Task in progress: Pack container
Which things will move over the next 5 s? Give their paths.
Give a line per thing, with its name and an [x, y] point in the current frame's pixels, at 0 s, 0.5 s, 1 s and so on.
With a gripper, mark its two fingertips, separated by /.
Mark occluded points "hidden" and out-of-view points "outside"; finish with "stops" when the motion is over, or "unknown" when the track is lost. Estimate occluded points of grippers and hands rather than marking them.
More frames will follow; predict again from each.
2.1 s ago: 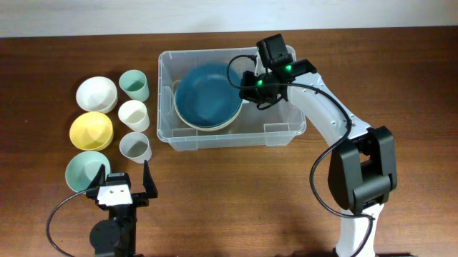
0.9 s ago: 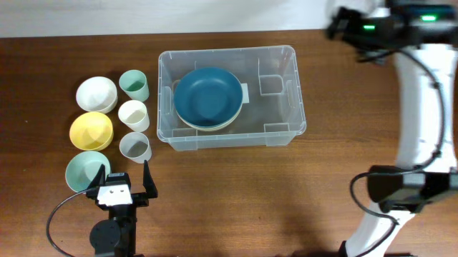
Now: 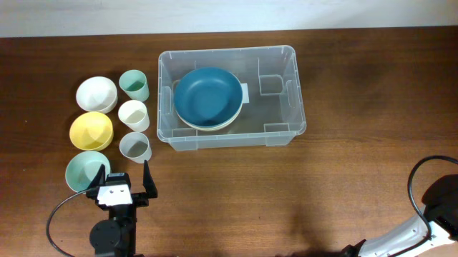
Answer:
robot's left gripper: [104, 166]/[144, 162] [104, 166]/[144, 162] [104, 166]/[144, 162] [102, 161]/[144, 158] [68, 150]/[119, 144] [62, 107]/[111, 105] [28, 158]/[64, 132] [34, 167]/[68, 140] [63, 179]/[92, 155] [56, 198]/[84, 170] [65, 201]/[92, 175]

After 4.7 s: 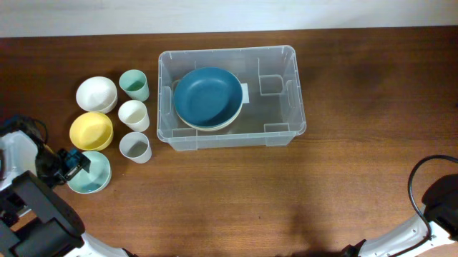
mint green bowl: [88, 172] [90, 172] [95, 171] [85, 179] [64, 193] [102, 129] [140, 64] [244, 66] [265, 71] [270, 86] [267, 93]
robot's left gripper: [61, 200]/[88, 173] [68, 200]/[93, 176] [83, 195]/[91, 188] [87, 192]/[88, 192] [56, 216]/[56, 216] [15, 167]/[15, 167] [130, 63]/[130, 63] [230, 63]/[230, 63] [246, 66]/[246, 66] [252, 79]/[252, 79] [249, 86]/[249, 86]

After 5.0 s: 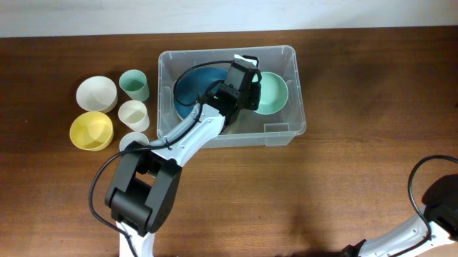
mint green bowl: [267, 93] [265, 99] [264, 102] stops
yellow bowl: [92, 131] [92, 131] [92, 131] [92, 131] [92, 131] [92, 131] [92, 131] [92, 131] [93, 132] [94, 136] [66, 144]
robot's left gripper: [249, 86]/[249, 86] [247, 92]/[247, 92] [245, 93]/[250, 95] [248, 72]/[260, 75] [170, 34]/[208, 38] [45, 105]/[87, 92] [65, 150]/[97, 131] [66, 159]/[94, 138] [67, 162]/[88, 144] [79, 151]/[79, 151] [56, 158]/[56, 158]

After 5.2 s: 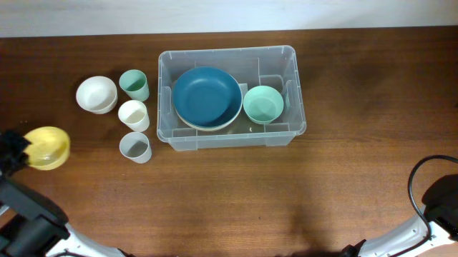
yellow bowl: [47, 148] [44, 78] [195, 43] [258, 68] [267, 86] [262, 91] [263, 101] stops
robot's left gripper: [27, 164]/[27, 164] [33, 91]/[33, 91] [183, 47]/[183, 47] [243, 72]/[243, 72] [246, 84]/[246, 84] [243, 90]/[243, 90] [240, 94]/[248, 95] [227, 52]/[245, 55] [79, 55]/[108, 48] [46, 92]/[69, 78] [69, 107]/[89, 95]

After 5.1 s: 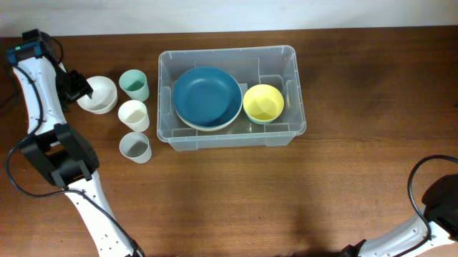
white bowl: [97, 95] [100, 97] [90, 103] [55, 100] [66, 61] [186, 43] [257, 66] [266, 87] [263, 101] stops
robot's left gripper: [71, 109]/[91, 97] [83, 113]/[92, 107] [86, 110]/[86, 110] [27, 130]/[27, 130] [42, 68]/[42, 68] [187, 40]/[187, 40] [251, 65]/[251, 65] [247, 88]/[247, 88] [242, 91]/[249, 93] [237, 70]/[252, 73] [181, 57]/[182, 57]

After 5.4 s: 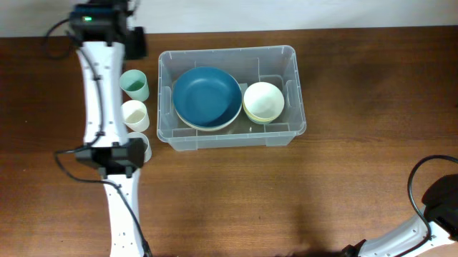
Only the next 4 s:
mint green cup: [135, 85] [135, 85] [135, 85] [138, 85] [138, 85] [114, 69] [109, 49] [176, 57] [230, 89]
robot's left gripper: [122, 54]/[133, 53] [95, 73]/[105, 70] [106, 76]/[115, 73] [120, 79]/[129, 76] [133, 90]/[133, 90] [103, 78]/[103, 78] [89, 36]/[90, 36] [172, 60]/[173, 60] [230, 90]/[230, 91]

